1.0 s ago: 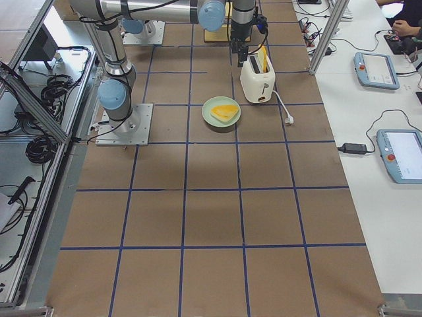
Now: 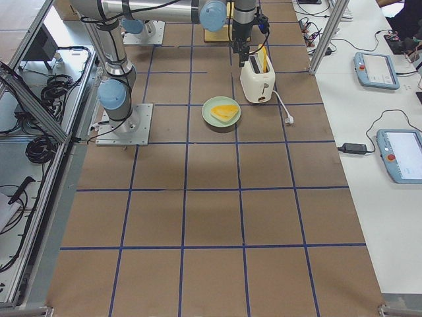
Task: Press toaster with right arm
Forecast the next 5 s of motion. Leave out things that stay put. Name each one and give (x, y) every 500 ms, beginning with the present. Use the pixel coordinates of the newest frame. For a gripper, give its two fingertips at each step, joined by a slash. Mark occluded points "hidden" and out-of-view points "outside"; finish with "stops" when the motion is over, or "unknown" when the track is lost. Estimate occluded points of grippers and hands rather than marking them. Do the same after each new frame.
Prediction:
black robot gripper: (241, 67)/(242, 66) (244, 66)/(245, 65) (243, 64)/(244, 63) (242, 62)/(243, 61) (251, 68)/(252, 68) (261, 76)/(262, 75) (270, 83)/(272, 82) (271, 87)/(273, 86) (270, 88)/(271, 87) (268, 88)/(269, 88) (267, 90)/(268, 89)

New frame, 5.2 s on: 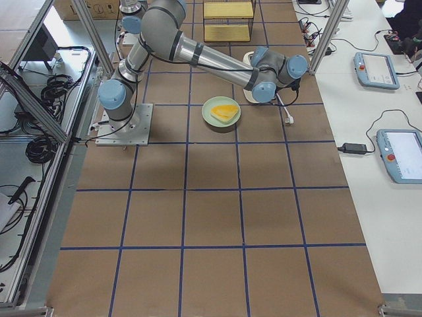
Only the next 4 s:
black robot gripper: (266, 90)/(268, 90) (266, 92)/(268, 92) (266, 94)/(268, 94) (269, 92)/(271, 91) (272, 80)/(274, 80) (275, 64)/(277, 63) (261, 62)/(263, 61) (245, 61)/(247, 60) (236, 60)/(238, 59)

